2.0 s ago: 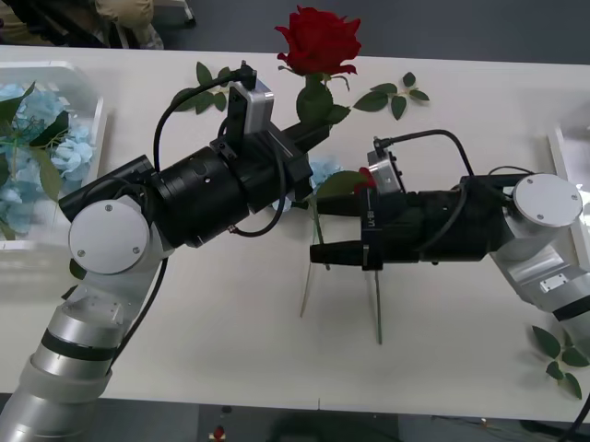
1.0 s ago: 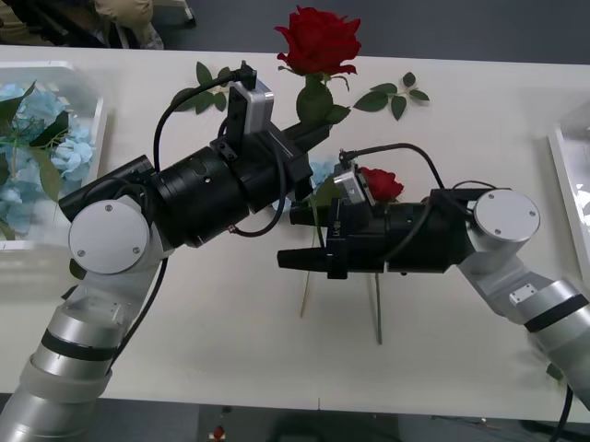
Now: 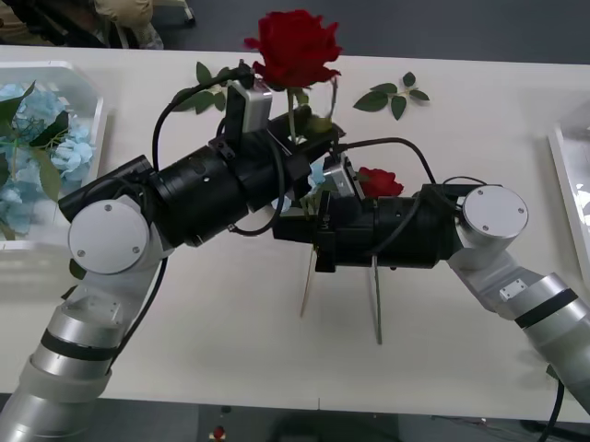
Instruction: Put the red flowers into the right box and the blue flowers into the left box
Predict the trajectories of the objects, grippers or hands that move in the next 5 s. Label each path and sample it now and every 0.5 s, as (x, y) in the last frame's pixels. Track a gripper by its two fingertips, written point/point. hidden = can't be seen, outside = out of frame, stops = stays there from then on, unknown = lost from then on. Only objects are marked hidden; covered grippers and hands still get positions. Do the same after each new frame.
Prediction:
red rose: (296, 127) (302, 125) (367, 106) (481, 96) (569, 101) hidden hidden hidden (582, 162) stops
robot's left gripper: (334, 131)/(312, 112) (331, 132)/(283, 94) (349, 146)/(303, 105) (349, 146)/(303, 105) (350, 129)/(304, 85) (317, 146)/(281, 115) (284, 168)/(247, 145) (301, 183)/(256, 176) (319, 211)/(271, 204) (327, 244)/(284, 221) (318, 268)/(281, 239)
robot's right gripper: (272, 226)/(272, 225) (274, 223)/(274, 222) (332, 193)/(332, 192) (443, 181)/(443, 181) (562, 181)/(563, 181) outside outside outside outside outside (531, 184)/(578, 191)

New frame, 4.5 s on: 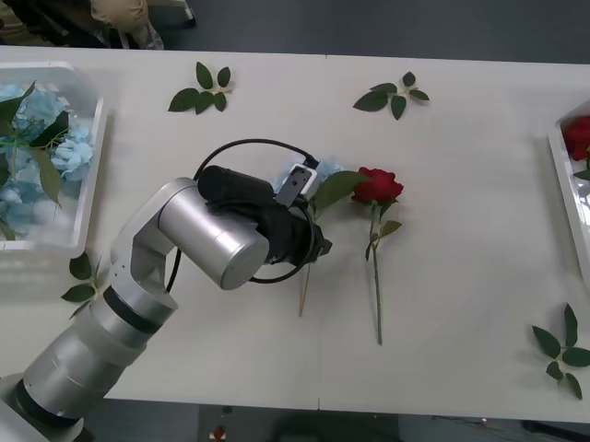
blue flower with stem: (313, 226) (312, 226) (311, 226) (276, 203) (233, 175) (171, 138) (49, 87) (7, 129) (23, 164) (18, 175) (15, 180)
red rose: (377, 245) (377, 245) (377, 245) (381, 249) (385, 254) (389, 258) (389, 258) (389, 258) (389, 258) (386, 257) (381, 255)
robot's left gripper: (327, 244)/(284, 221) (318, 268)/(281, 239) (318, 263)/(299, 246) (301, 251)/(301, 250) (249, 225)/(249, 225) (144, 169)/(144, 169) outside outside outside outside outside
robot's right gripper: outside (531, 184)/(578, 191) (460, 206)/(506, 211) (405, 231)/(449, 226) (369, 239)/(412, 229) (370, 257)/(412, 245) (377, 258)/(421, 252) (357, 261)/(399, 258) (346, 255)/(388, 250) (367, 251)/(379, 250) (374, 251)/(374, 251)

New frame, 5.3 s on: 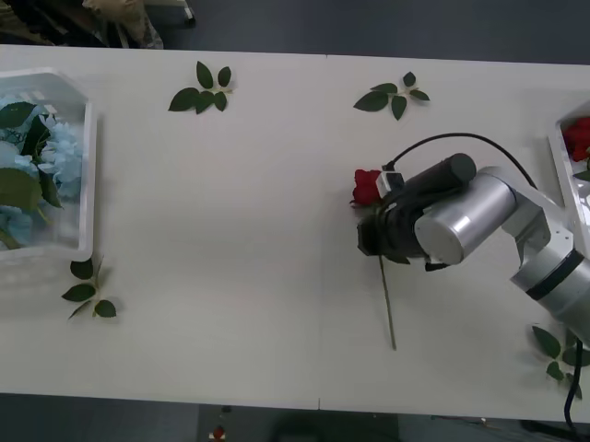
red rose: (381, 249) (437, 175) hidden hidden hidden hidden hidden hidden hidden hidden hidden
robot's left gripper: outside (126, 171)/(100, 126) (217, 174)/(183, 137) (258, 196)/(227, 156) stops
robot's right gripper: (370, 242)/(371, 242) (424, 172)/(425, 173) (539, 128)/(540, 128) outside outside outside outside (580, 157)/outside (548, 148)/(578, 121) (502, 173)/(513, 139) (427, 204)/(432, 169)

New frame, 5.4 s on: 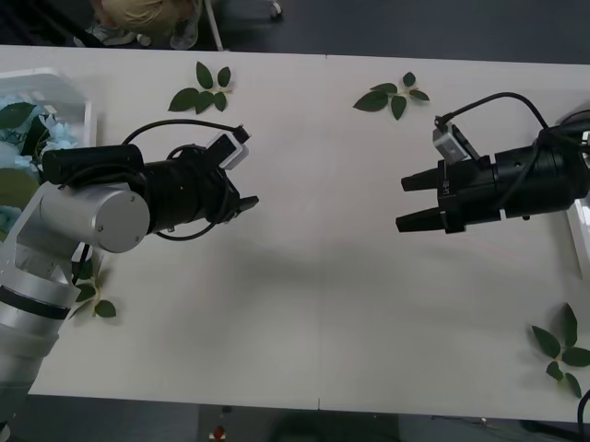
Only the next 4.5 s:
robot's left gripper: (254, 197)/(224, 156) (254, 197)/(224, 156) (253, 220)/(223, 183) (237, 213)/(222, 185) (237, 230)/(231, 186) (245, 227)/(245, 183) (249, 254)/(256, 208) (241, 274)/(257, 227) (243, 281)/(264, 226) (250, 278)/(270, 222)
robot's right gripper: (396, 221)/(400, 186) (391, 223)/(396, 188) (391, 222)/(396, 188) (391, 222)/(396, 187) (391, 223)/(396, 187) (391, 223)/(396, 187) (391, 223)/(396, 187) (391, 223)/(396, 187) (397, 235)/(398, 197) (409, 244)/(402, 203)

